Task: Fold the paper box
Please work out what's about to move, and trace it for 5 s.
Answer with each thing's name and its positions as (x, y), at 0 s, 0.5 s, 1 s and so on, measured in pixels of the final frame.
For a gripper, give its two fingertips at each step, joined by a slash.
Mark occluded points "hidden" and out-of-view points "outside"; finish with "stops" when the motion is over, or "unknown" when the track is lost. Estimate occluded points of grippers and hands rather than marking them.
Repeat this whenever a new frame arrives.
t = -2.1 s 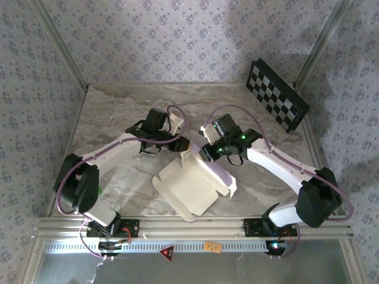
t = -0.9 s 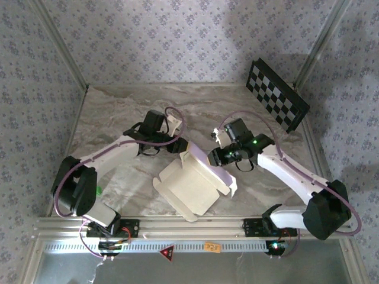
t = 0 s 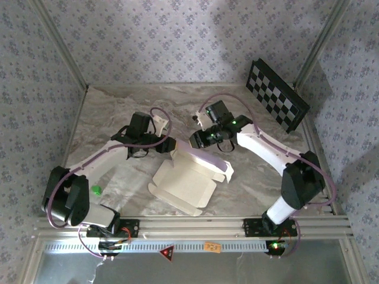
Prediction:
robot's left gripper: (172, 143)/(176, 144) (175, 141)/(179, 143) (176, 141)/(180, 142) (173, 140)/(179, 142) (159, 140)/(165, 143) (166, 147)/(171, 151) (173, 150)/(176, 153) (179, 149)/(181, 151) (182, 149)/(183, 149) (182, 146)/(185, 150) (186, 142)/(187, 143)
robot's right gripper: (191, 143)/(196, 142) (191, 147)/(196, 146) (194, 149)/(198, 148) stops

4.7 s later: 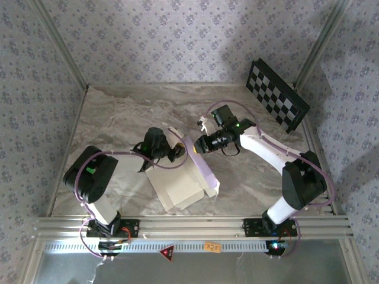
lilac and cream paper box: (183, 175) (187, 173) (188, 175) (189, 175) (189, 175) (184, 170) (178, 164) stops
robot's left gripper: (183, 143)/(187, 146) (186, 142)/(187, 143) (181, 142)/(187, 146) (177, 138)/(183, 143) (181, 144)/(186, 149) (184, 139)/(185, 139) (158, 136)/(159, 136) (146, 147)/(150, 147) (137, 149)/(149, 149) (136, 136)/(148, 134) (147, 138)/(154, 136)
robot's right gripper: (195, 150)/(198, 150) (196, 147)/(200, 146) (197, 149)/(202, 148) (200, 147)/(206, 145) (204, 145)/(211, 143) (209, 144)/(216, 142) (214, 143)/(221, 142) (212, 140)/(219, 139) (210, 137)/(217, 137) (203, 140)/(211, 141) (197, 140)/(206, 141)

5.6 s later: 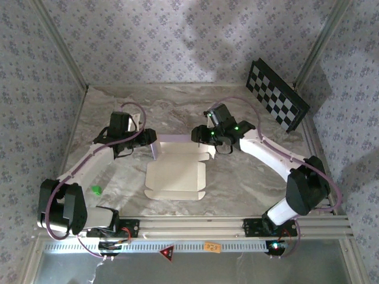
lilac and cream paper box: (178, 164) (179, 164) (184, 164) stops
robot's left gripper: (149, 137)/(156, 136) (150, 141)/(156, 139) (153, 150)/(161, 148) (151, 162)/(159, 159) (146, 149)/(160, 150) (160, 146)/(172, 152) stops
robot's right gripper: (193, 137)/(202, 139) (191, 139)/(199, 140) (191, 135)/(199, 135) (185, 134)/(194, 133) (188, 134)/(199, 132) (202, 137)/(212, 136) (206, 142)/(213, 143) (199, 139)/(204, 142) (195, 137)/(200, 139) (194, 138)/(198, 141) (191, 143)/(194, 144)

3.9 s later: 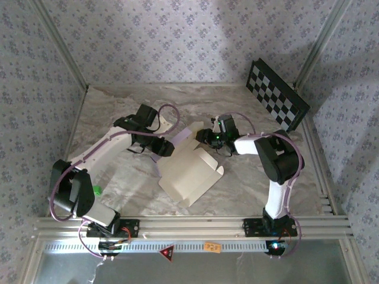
robot's right gripper: (196, 137)/(201, 140) (195, 139)/(200, 142) (189, 141)/(192, 143) (199, 139)/(201, 140) (193, 137)/(196, 139) (190, 140)/(192, 142) (185, 142)/(188, 145) (182, 146)/(185, 149) (183, 149)/(185, 150) (196, 142)/(200, 144) (201, 136)/(208, 136)

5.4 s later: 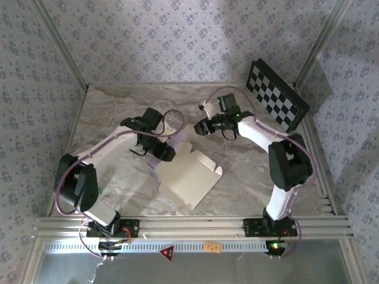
robot's left gripper: (163, 153)/(171, 158) (163, 154)/(171, 158) (165, 155)/(173, 159) (166, 154)/(174, 159) (167, 157)/(176, 161) (168, 159)/(177, 164) (169, 163)/(179, 165) (170, 164)/(182, 164) (162, 163)/(177, 162) (164, 150)/(180, 148) (166, 141)/(183, 137)
robot's right gripper: (194, 129)/(200, 124) (194, 132)/(194, 131) (193, 136)/(193, 136) (196, 139)/(196, 139) (197, 147)/(197, 147) (192, 152)/(192, 153) (188, 151)/(188, 151) (186, 147)/(187, 148) (185, 149)/(185, 149) stops

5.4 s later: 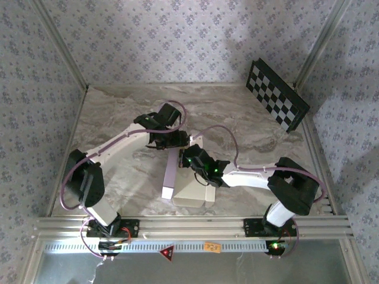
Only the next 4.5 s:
lilac and cream paper box: (188, 171) (187, 173) (188, 175) (187, 179) (187, 185) (188, 188) (191, 188) (188, 185) (184, 182) (183, 183)
robot's left gripper: (168, 145)/(183, 143) (171, 146)/(182, 144) (171, 146)/(181, 145) (174, 148)/(183, 149) (177, 152)/(185, 155) (178, 154)/(187, 157) (178, 154)/(189, 156) (175, 157)/(188, 157) (175, 157)/(190, 154) (158, 132)/(172, 127)
robot's right gripper: (182, 151)/(182, 151) (182, 151)/(183, 151) (183, 153)/(190, 151) (196, 155)/(203, 152) (189, 164)/(193, 158) (184, 162)/(186, 158) (184, 159)/(185, 158) (186, 153)/(186, 153) stops

